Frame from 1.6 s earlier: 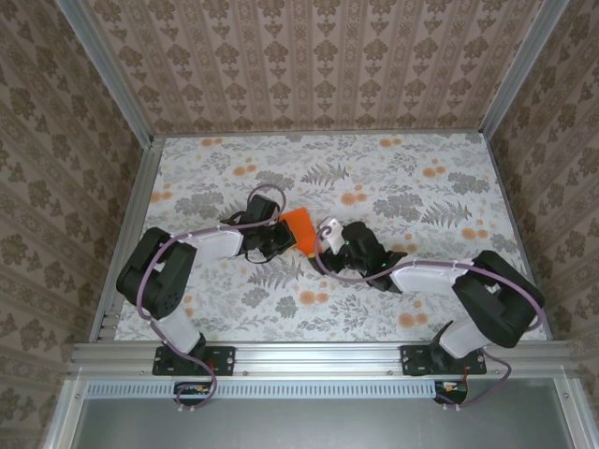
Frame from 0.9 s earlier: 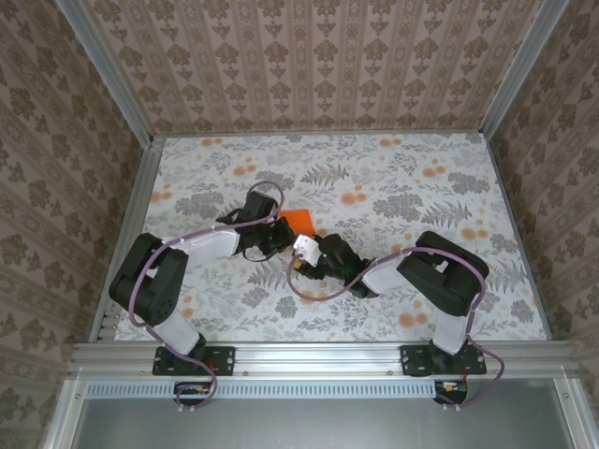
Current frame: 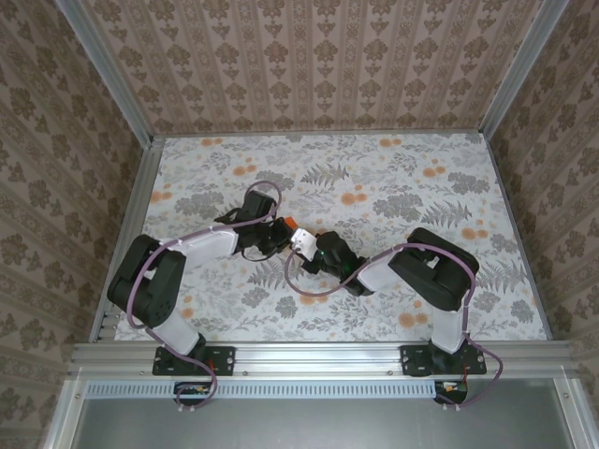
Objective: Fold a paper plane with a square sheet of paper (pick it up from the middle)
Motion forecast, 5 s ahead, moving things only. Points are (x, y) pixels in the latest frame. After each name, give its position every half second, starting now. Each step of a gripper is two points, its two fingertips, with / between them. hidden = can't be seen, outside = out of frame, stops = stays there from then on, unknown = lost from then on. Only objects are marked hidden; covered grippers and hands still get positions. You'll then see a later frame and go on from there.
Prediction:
robot's left gripper: (292, 242)/(294, 240) (266, 231)/(276, 221) (272, 234)/(281, 226) (281, 233)/(287, 228) (286, 231)/(291, 228) stops
robot's right gripper: (297, 245)/(298, 244) (303, 242)/(303, 242) (299, 233)/(299, 233) (300, 239)/(300, 239) (302, 238)/(302, 238) (302, 239)/(302, 239) (302, 239)/(302, 239) (301, 239)/(301, 239) (301, 238)/(302, 239) (306, 240)/(312, 240) (303, 245)/(309, 244)

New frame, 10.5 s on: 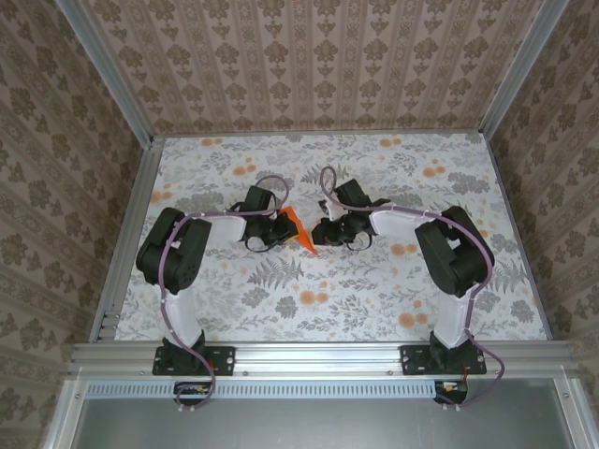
robot's left gripper: (294, 236)/(296, 235) (295, 235)/(296, 234) (295, 235)/(296, 234) (295, 235)/(296, 234) (295, 235)/(296, 234) (295, 235)/(296, 234) (295, 235)/(296, 234) (293, 231)/(296, 229) (285, 224)/(289, 223) (281, 222)/(284, 220) (278, 223)/(281, 221)
robot's right gripper: (312, 242)/(315, 243) (302, 247)/(303, 247) (308, 248)/(309, 248) (310, 250)/(310, 250) (318, 255)/(318, 255) (311, 244)/(311, 244) (308, 249)/(309, 249) stops

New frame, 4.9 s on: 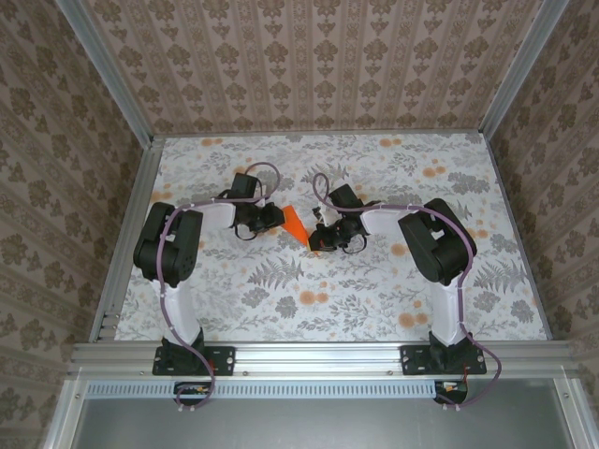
robot's left gripper: (279, 223)/(282, 222) (273, 215)/(277, 214) (270, 215)/(274, 213) (268, 214)/(273, 212) (284, 219)/(288, 218) (305, 236)/(308, 235) (304, 236)/(306, 235) (288, 223)/(290, 222) (277, 214)/(279, 213) (256, 209)/(259, 207) (255, 206)/(268, 201)
robot's right gripper: (310, 249)/(310, 249) (310, 249)/(310, 249) (310, 249)/(310, 249) (310, 249)/(310, 249) (310, 249)/(310, 249) (310, 250)/(310, 250) (311, 250)/(311, 250) (311, 250)/(311, 250) (311, 250)/(311, 250) (313, 251)/(313, 251) (314, 226)/(324, 227)

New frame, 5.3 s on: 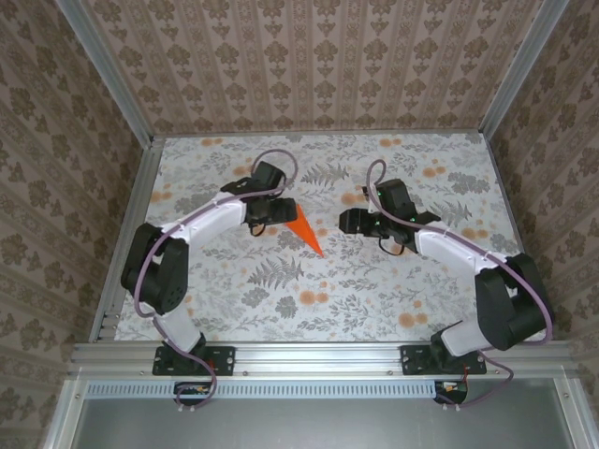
orange paper plane: (299, 224) (299, 224) (300, 225) (300, 225) (322, 221) (338, 219) (331, 224) stops
robot's left gripper: (263, 218)/(288, 214) (283, 221)/(308, 218) (290, 224)/(300, 222) (294, 222)/(294, 222) (317, 205)/(317, 205) (326, 212)/(326, 212) (318, 220)/(318, 220) (320, 219)/(320, 219) (320, 218)/(320, 218) (318, 222)/(318, 222) (308, 228)/(313, 225)
robot's right gripper: (341, 222)/(358, 224) (357, 228)/(381, 230) (357, 230)/(381, 232) (357, 228)/(381, 232) (360, 219)/(387, 226) (351, 223)/(367, 229) (335, 236)/(344, 240) (332, 238)/(340, 241) (328, 237)/(338, 239) (332, 235)/(338, 236) (333, 236)/(335, 236)

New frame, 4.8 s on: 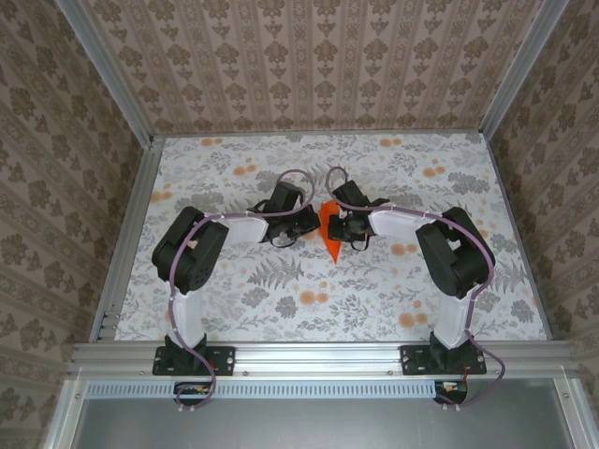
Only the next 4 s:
orange paper plane: (332, 226) (333, 229) (332, 234) (331, 231) (322, 215) (316, 206) stops
robot's left gripper: (318, 223)/(318, 223) (280, 219)/(291, 213) (255, 230)/(272, 222) (247, 232)/(268, 222) (214, 242)/(244, 228) (205, 251)/(235, 235) (205, 251)/(235, 235) (205, 251)/(235, 235) (196, 232)/(227, 217)
robot's right gripper: (332, 235)/(335, 235) (336, 235)/(338, 234) (333, 241)/(338, 240) (334, 241)/(336, 240) (320, 215)/(321, 215) (318, 212)/(321, 212) (317, 215)/(323, 214) (315, 210)/(326, 209) (327, 168)/(356, 168)

